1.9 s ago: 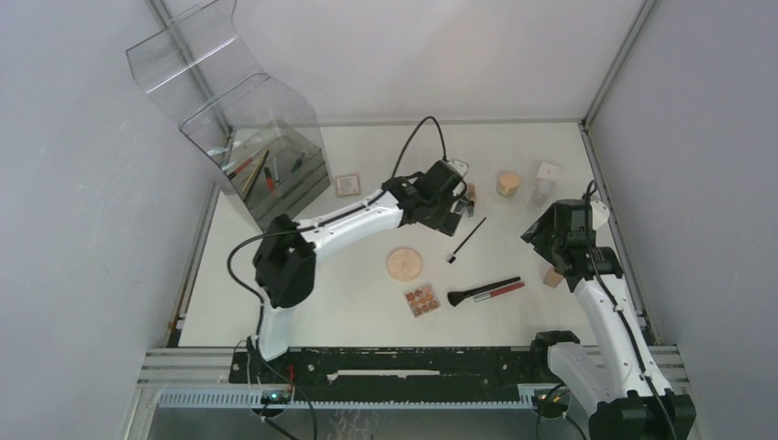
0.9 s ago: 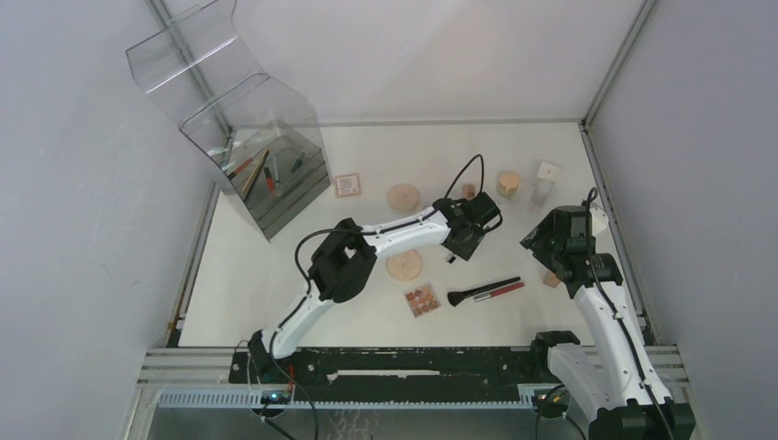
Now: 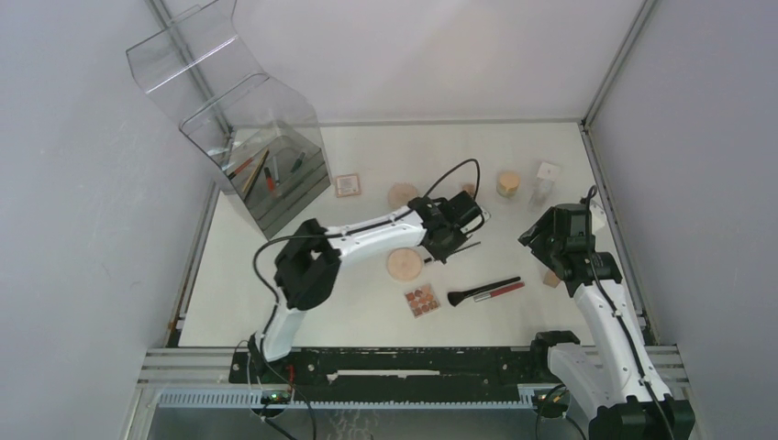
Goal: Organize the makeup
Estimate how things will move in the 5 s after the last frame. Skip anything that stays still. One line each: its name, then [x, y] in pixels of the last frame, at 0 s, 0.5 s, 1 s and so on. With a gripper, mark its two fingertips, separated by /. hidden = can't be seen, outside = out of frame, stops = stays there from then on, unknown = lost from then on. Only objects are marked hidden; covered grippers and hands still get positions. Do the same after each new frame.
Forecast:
thin black eyebrow brush: [452, 252] [456, 259] [458, 264] [458, 264] [457, 264] [441, 246] [379, 228] [346, 219] [347, 219] [349, 220] [340, 215]
robot's left gripper: [440, 254]/[440, 254] [419, 229]/[421, 231] [442, 257]/[455, 271] [442, 271]/[447, 276] [443, 274]/[443, 274] [431, 248]/[431, 248] [323, 197]/[323, 197] [307, 195]/[317, 200] [334, 225]/[350, 229] [345, 227]/[347, 227] [348, 229]/[348, 229]
robot's right gripper: [524, 236]/[542, 252] [517, 236]/[534, 250] [513, 236]/[530, 251] [513, 239]/[530, 253] [513, 239]/[530, 253] [513, 238]/[530, 253] stops

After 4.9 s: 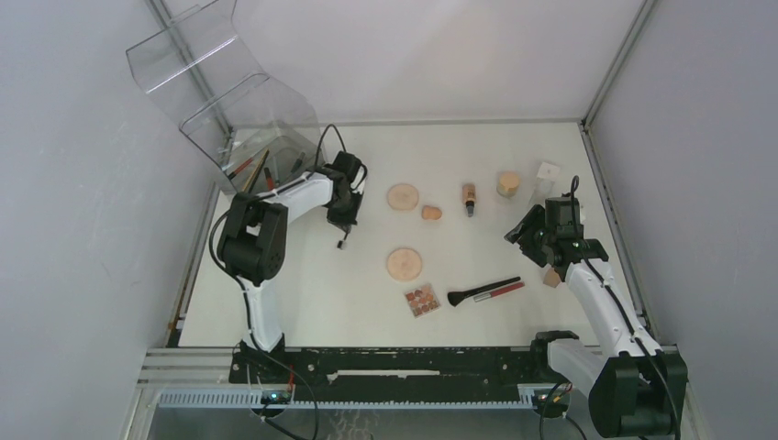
thin black eyebrow brush: [350, 221] [317, 200] hidden hidden hidden [287, 171] stops
large black powder brush: [484, 290] [484, 290] [484, 290] [484, 290] [484, 290] [484, 290] [484, 290] [483, 289] [476, 271] hidden hidden
robot's left gripper: [349, 230]/[349, 230] [325, 204]/[325, 204] [267, 181]/[267, 181] [251, 150]/[273, 162] [368, 181]/[391, 196] [451, 268]/[466, 291] [467, 271]/[480, 291] [463, 276]/[474, 293] [462, 275]/[464, 278] [443, 250]/[443, 250] [398, 216]/[398, 216]
robot's right gripper: [508, 236]/[524, 250] [508, 237]/[524, 251] [507, 237]/[523, 250] [509, 235]/[525, 248] [511, 237]/[527, 251] [526, 239]/[543, 254] stops

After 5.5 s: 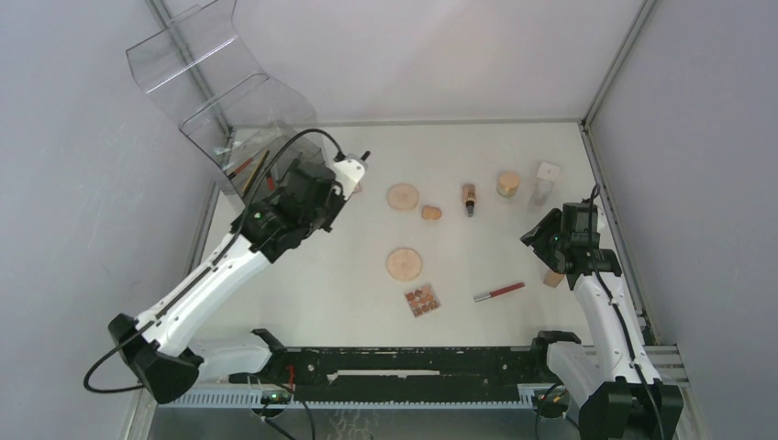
large black powder brush: [334, 187] hidden hidden hidden hidden [275, 169] stops
red lip gloss with silver cap: [500, 292] [500, 292] [500, 292] [500, 292] [500, 292] [491, 287] [468, 275] [445, 263] [432, 255] [432, 255] [422, 236]
robot's left gripper: [329, 204]/[329, 204] [287, 197]/[287, 197] [269, 170]/[269, 170] [250, 156]/[264, 162] [361, 188]/[377, 199] [428, 248]/[441, 262] [420, 237]/[433, 251] [392, 229]/[408, 241] [402, 239]/[421, 251] [422, 251]/[440, 261] [435, 253]/[435, 253]
robot's right gripper: [524, 238]/[540, 253] [520, 236]/[535, 251] [521, 235]/[535, 250] [521, 236]/[536, 250] [522, 245]/[537, 260] [512, 272]/[526, 286] [492, 281]/[496, 285] [446, 261]/[446, 261] [457, 225]/[474, 234] [518, 215]/[534, 228] [513, 220]/[529, 232]

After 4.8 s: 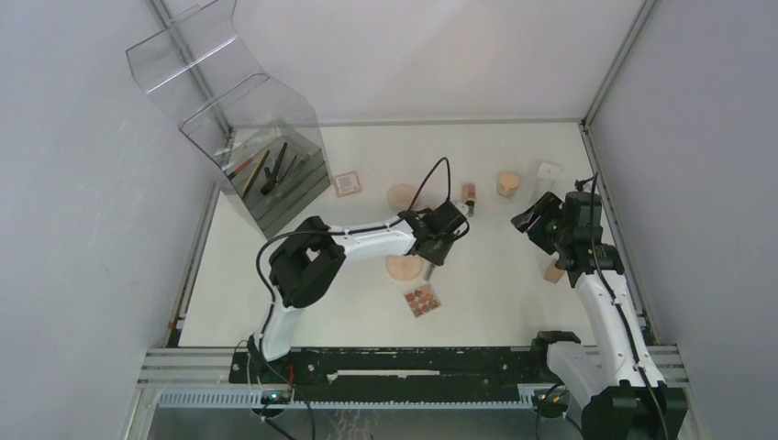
red lip gloss with silver cap: [436, 256] [404, 208] hidden hidden hidden [267, 170] [267, 170] [267, 170] [267, 170] [267, 170] hidden
robot's left gripper: [432, 255]/[439, 259] [409, 209]/[409, 209] [289, 173]/[289, 173] [266, 162]/[266, 162] [250, 148]/[267, 155] [218, 133]/[259, 132] [208, 82]/[255, 75] [107, 7]/outside [96, 35]/[139, 10] [144, 57]/[181, 37] [227, 114]/[267, 106]
robot's right gripper: [514, 220]/[529, 232] [513, 219]/[528, 232] [511, 220]/[525, 232] [508, 221]/[522, 233] [512, 219]/[526, 232] [536, 210]/[553, 225] [541, 197]/[556, 214] [508, 185]/[524, 199] [502, 187]/[517, 201] stops

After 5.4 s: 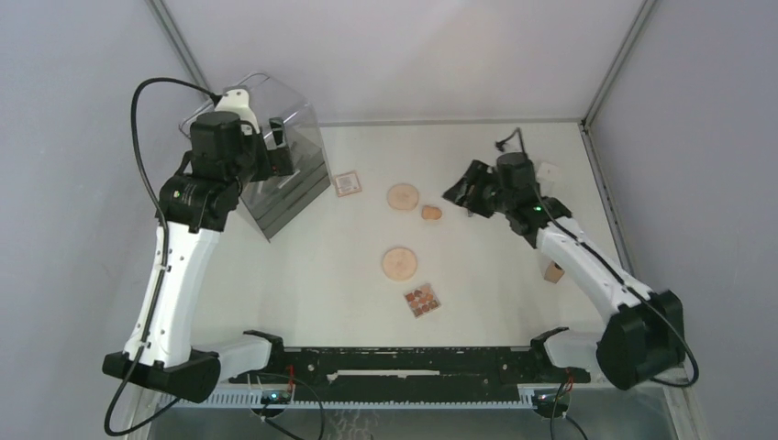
robot's left gripper: [246, 158]/[288, 153] [188, 169]/[224, 148] [211, 173]/[244, 153] [232, 172]/[261, 153] [234, 164]/[265, 148] [235, 167]/[266, 150] [236, 170]/[267, 154] [235, 173]/[266, 156] [229, 174]/[263, 158] [259, 156]/[302, 154] [365, 217]/[399, 231]
robot's right gripper: [444, 195]/[460, 202] [344, 198]/[361, 203] [320, 190]/[325, 193] [309, 180]/[313, 183] [305, 181]/[309, 185] [303, 180]/[306, 183] [303, 179]/[303, 179] [319, 186]/[319, 186] [339, 191]/[344, 197] [395, 169]/[420, 176] [509, 209]/[539, 226]

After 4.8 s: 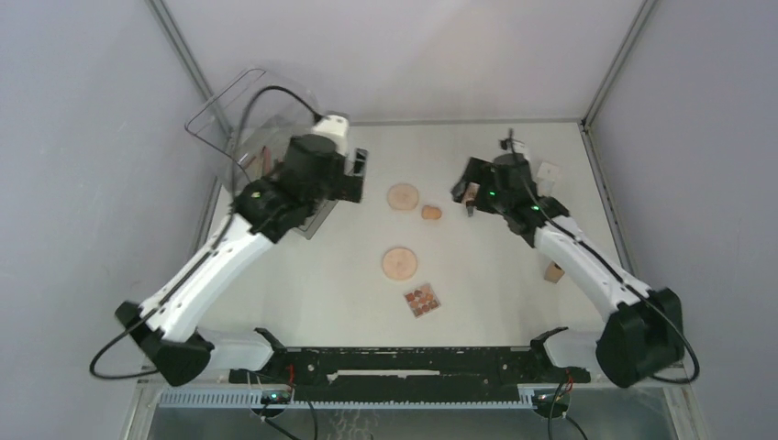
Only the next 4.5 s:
robot's left gripper: [317, 170]/[358, 178] [393, 247]/[420, 263] [405, 265]/[417, 272] [408, 248]/[408, 248] [342, 193]/[342, 193] [303, 194]/[328, 197] [342, 185]/[368, 192] [311, 187]/[335, 189] [325, 205]/[345, 210] [337, 211]/[343, 214]
robot's right gripper: [456, 190]/[487, 199] [514, 207]/[543, 224] [510, 217]/[540, 233] [509, 220]/[538, 237] [506, 223]/[535, 239] [503, 225]/[532, 240] [500, 226]/[528, 241] [499, 229]/[526, 244] stops

